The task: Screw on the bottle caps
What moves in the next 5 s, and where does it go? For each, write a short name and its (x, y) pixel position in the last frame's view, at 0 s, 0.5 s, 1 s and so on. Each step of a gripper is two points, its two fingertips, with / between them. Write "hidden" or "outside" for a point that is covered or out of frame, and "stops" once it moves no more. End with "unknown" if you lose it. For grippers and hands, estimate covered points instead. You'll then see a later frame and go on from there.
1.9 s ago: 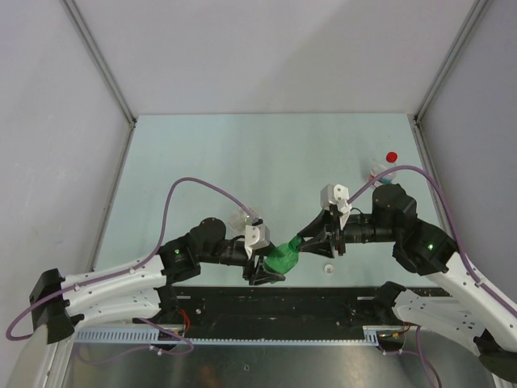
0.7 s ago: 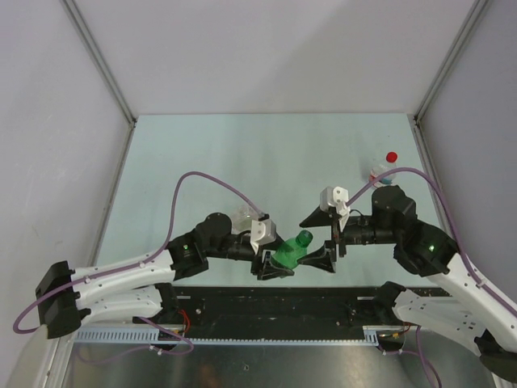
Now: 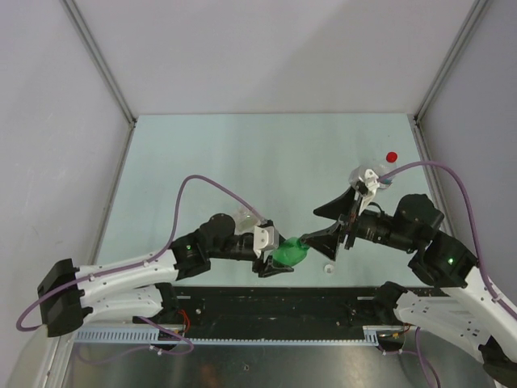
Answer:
green plastic bottle: (289, 252) (290, 249) (288, 248) (288, 248) (288, 249) (288, 249) (288, 249) (288, 249) (286, 245) (289, 233) (294, 225)
green bottle cap: (305, 243) (305, 241) (305, 240) (305, 240) (305, 240) (305, 241) (305, 241) (304, 239) (302, 234) (302, 223) (304, 215)
robot's left gripper: (293, 248)/(294, 268) (292, 243)/(294, 263) (290, 242)/(293, 261) (289, 242)/(291, 262) (289, 243)/(291, 262) (289, 243)/(291, 263) (288, 245)/(291, 264) (290, 246)/(292, 266) (288, 240)/(291, 260) (284, 226)/(291, 244) (288, 219)/(296, 236)
robot's right gripper: (300, 236)/(313, 211) (299, 234)/(313, 223) (302, 240)/(316, 231) (300, 238)/(314, 230) (302, 240)/(314, 233) (304, 239)/(311, 235) (304, 238)/(310, 234) (304, 241)/(308, 235) (303, 236)/(307, 230) (299, 220)/(307, 218) (306, 210)/(313, 210)

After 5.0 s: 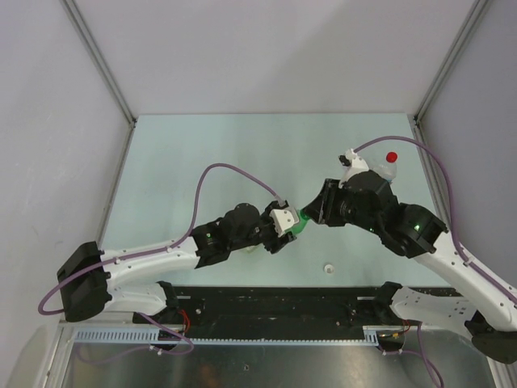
green plastic bottle: (294, 225) (287, 235) (285, 238) (293, 225) (295, 221) (296, 220) (294, 233) (289, 248) stops
green bottle cap: (305, 214) (299, 223) (297, 225) (304, 213) (307, 208) (310, 207) (308, 222) (303, 240) stops
robot's left gripper: (288, 219)/(296, 236) (287, 229)/(292, 247) (284, 236)/(288, 254) (287, 219)/(295, 236) (291, 213)/(299, 231) (296, 211)/(305, 229) (296, 224)/(300, 244) (294, 242)/(293, 262) stops
robot's right gripper: (306, 209)/(314, 209) (300, 221)/(306, 218) (294, 227)/(301, 222) (305, 208)/(312, 209) (307, 205)/(319, 208) (302, 214)/(328, 211) (318, 244)/(334, 213) (310, 257)/(313, 221) (305, 253)/(307, 225) (303, 251)/(304, 230) (302, 250)/(302, 235)

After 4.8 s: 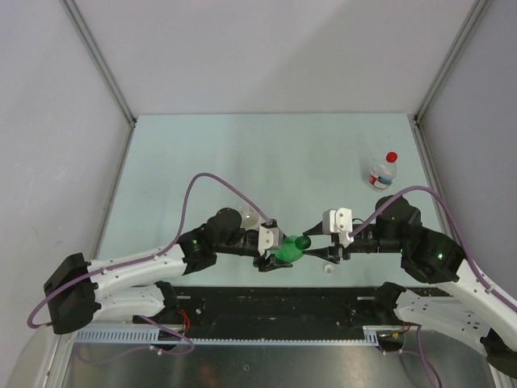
green plastic bottle: (289, 250) (289, 250) (289, 251) (288, 250) (288, 247) (286, 240) (284, 235) (286, 246) (285, 252) (281, 248) (280, 242)
green bottle cap: (303, 242) (303, 242) (303, 244) (302, 244) (301, 240) (298, 233) (296, 226) (295, 233) (294, 237) (299, 236) (312, 226)
robot's left gripper: (293, 244)/(293, 264) (293, 244)/(292, 264) (293, 245)/(292, 265) (290, 242)/(289, 263) (289, 245)/(288, 265) (283, 238)/(284, 258) (283, 227)/(286, 245) (288, 239)/(290, 258) (289, 249)/(289, 267) (283, 230)/(285, 250) (285, 230)/(287, 250)
robot's right gripper: (302, 251)/(302, 234) (301, 251)/(302, 234) (301, 248)/(301, 236) (301, 249)/(301, 238) (298, 249)/(299, 238) (293, 240)/(296, 231) (288, 223)/(295, 221) (289, 231)/(295, 225) (289, 239)/(294, 231) (296, 255)/(300, 247) (313, 231)/(319, 225)

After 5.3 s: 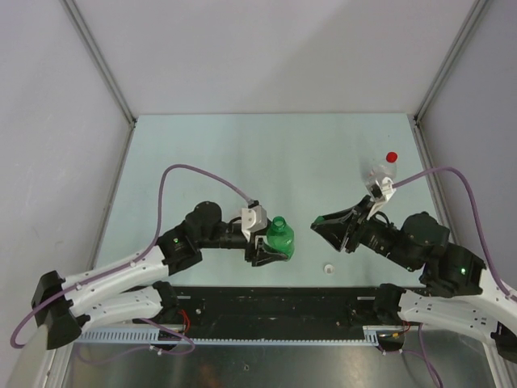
green plastic bottle: (279, 239) (286, 243) (290, 246) (291, 248) (292, 250) (291, 254) (291, 261) (292, 263) (289, 260) (288, 255) (288, 250)
green bottle cap: (319, 221) (309, 219) (307, 220) (301, 222) (294, 225) (295, 230) (300, 237) (296, 241) (298, 240) (302, 236) (312, 229)
robot's left gripper: (286, 236)/(288, 255) (295, 244)/(297, 263) (295, 244)/(297, 263) (296, 245)/(298, 263) (295, 247)/(297, 265) (294, 251)/(294, 270) (294, 259)/(291, 278) (296, 260)/(292, 279) (293, 258)/(291, 277) (282, 253)/(283, 272) (277, 246)/(278, 266)
robot's right gripper: (312, 223)/(318, 217) (292, 221)/(298, 215) (305, 219)/(311, 214) (292, 226)/(297, 220) (285, 226)/(291, 220) (294, 233)/(299, 226) (296, 239)/(301, 231) (292, 245)/(295, 236) (298, 242)/(302, 234) (298, 239)/(303, 232) (305, 236)/(311, 229)

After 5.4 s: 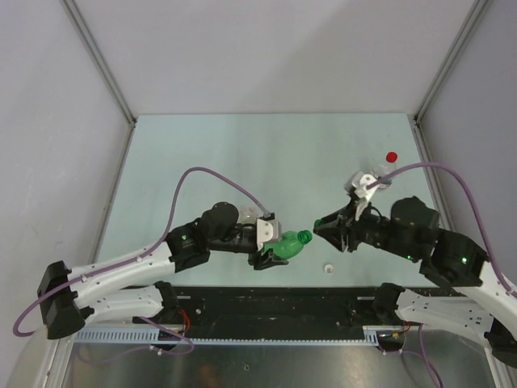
green plastic bottle: (288, 246) (288, 248) (288, 250) (289, 250) (288, 251) (288, 252) (287, 254) (287, 255) (290, 249) (291, 240) (289, 225)
green bottle cap: (318, 224) (311, 232) (309, 236) (308, 241) (306, 241) (306, 242) (303, 244) (304, 249) (315, 262) hidden hidden
robot's left gripper: (287, 241)/(288, 262) (291, 243)/(291, 264) (291, 245)/(291, 265) (292, 246)/(292, 266) (290, 247)/(291, 267) (291, 248)/(291, 268) (290, 250)/(290, 270) (289, 252)/(288, 272) (294, 246)/(294, 266) (294, 238)/(297, 257) (287, 225)/(295, 241)
robot's right gripper: (314, 227)/(320, 220) (307, 234)/(312, 227) (306, 239)/(310, 231) (305, 243)/(309, 235) (307, 241)/(311, 233) (305, 244)/(310, 236) (302, 245)/(306, 238) (300, 247)/(305, 240) (295, 250)/(303, 236) (298, 237)/(317, 214) (342, 182)/(371, 188)

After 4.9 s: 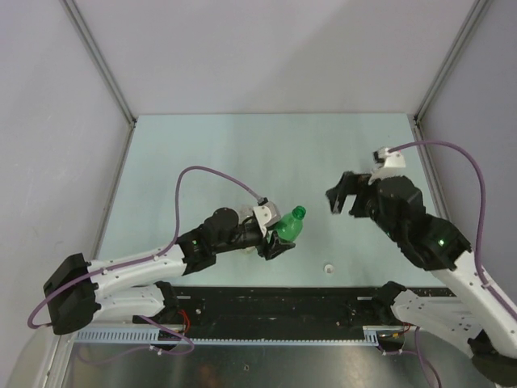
green plastic bottle: (289, 226) (290, 222) (288, 219) (293, 217) (298, 217) (304, 218) (314, 222) (321, 226) stops
green bottle cap: hidden (381, 225) (381, 225) (380, 224) (365, 219) (349, 214) (328, 220) (312, 229) (312, 229) (312, 233) (312, 243)
robot's left gripper: (287, 226)/(295, 243) (289, 223)/(297, 239) (287, 219)/(296, 235) (290, 218)/(300, 232) (293, 219)/(307, 238) (299, 219)/(314, 242) (309, 220)/(322, 235) (308, 227)/(313, 231) (312, 231)/(312, 231) (315, 229)/(315, 229) (314, 244)/(314, 244)
robot's right gripper: (329, 191)/(359, 191) (383, 207)/(401, 224) (387, 224)/(394, 231) (384, 226)/(385, 226) (383, 224)/(383, 224) (372, 210)/(372, 210) (319, 227)/(319, 227) (315, 226)/(315, 226) (313, 230)/(320, 227) (316, 230)/(330, 225) (311, 241)/(322, 239)

